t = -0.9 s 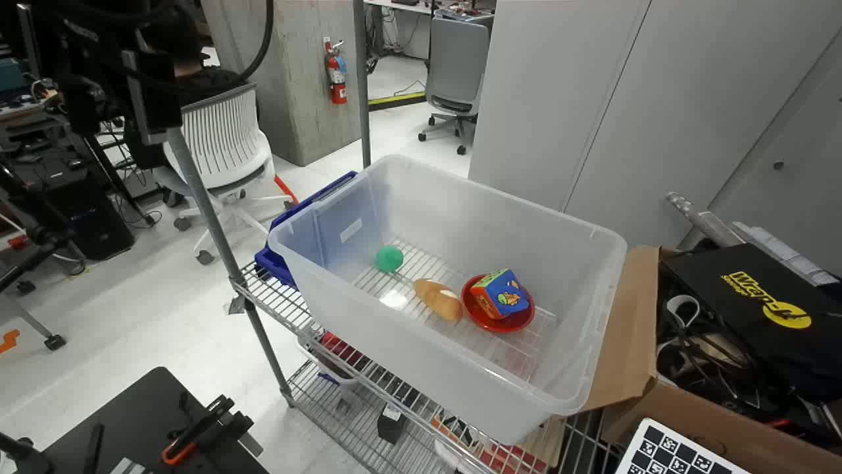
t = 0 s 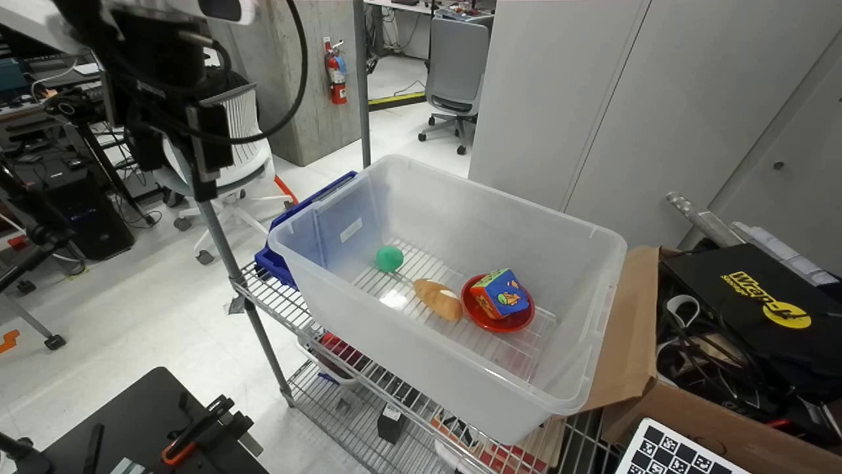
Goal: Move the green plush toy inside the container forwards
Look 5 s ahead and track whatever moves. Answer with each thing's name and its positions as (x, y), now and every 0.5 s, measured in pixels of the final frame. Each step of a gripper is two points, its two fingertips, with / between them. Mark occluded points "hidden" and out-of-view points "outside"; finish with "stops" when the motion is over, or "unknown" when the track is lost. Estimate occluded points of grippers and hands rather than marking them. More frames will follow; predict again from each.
gripper: (205, 198)/(154, 170) (294, 199)/(253, 176) (379, 185)/(343, 163) (423, 213)/(398, 182) (428, 239)/(413, 206) (418, 257)/(408, 225) (408, 271)/(402, 239) (398, 274)/(393, 243) (400, 276)/(396, 246) (396, 267)/(394, 253) (397, 258)/(397, 254)

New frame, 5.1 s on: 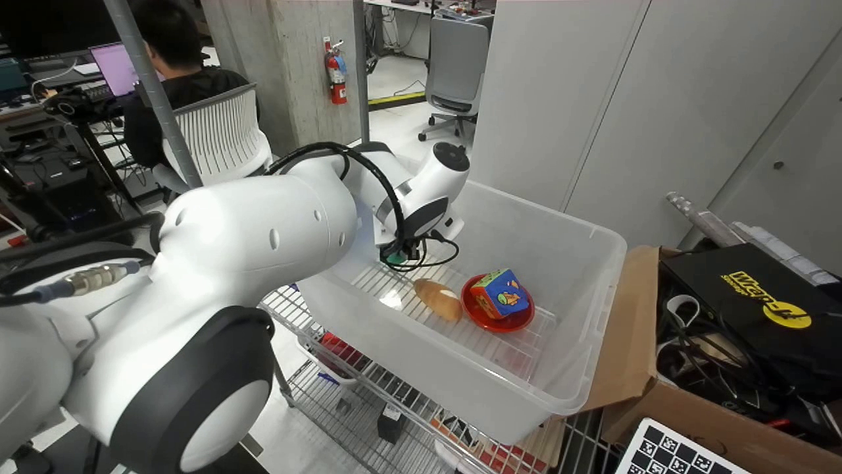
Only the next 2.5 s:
green plush ball: (395, 253) (401, 245) (389, 282) hidden hidden hidden
gripper: (401, 254)/(400, 251) (408, 244)/(408, 240) (398, 283)/(398, 279) (385, 311)/(384, 308) (389, 326)/(383, 310) (386, 326)/(372, 300)

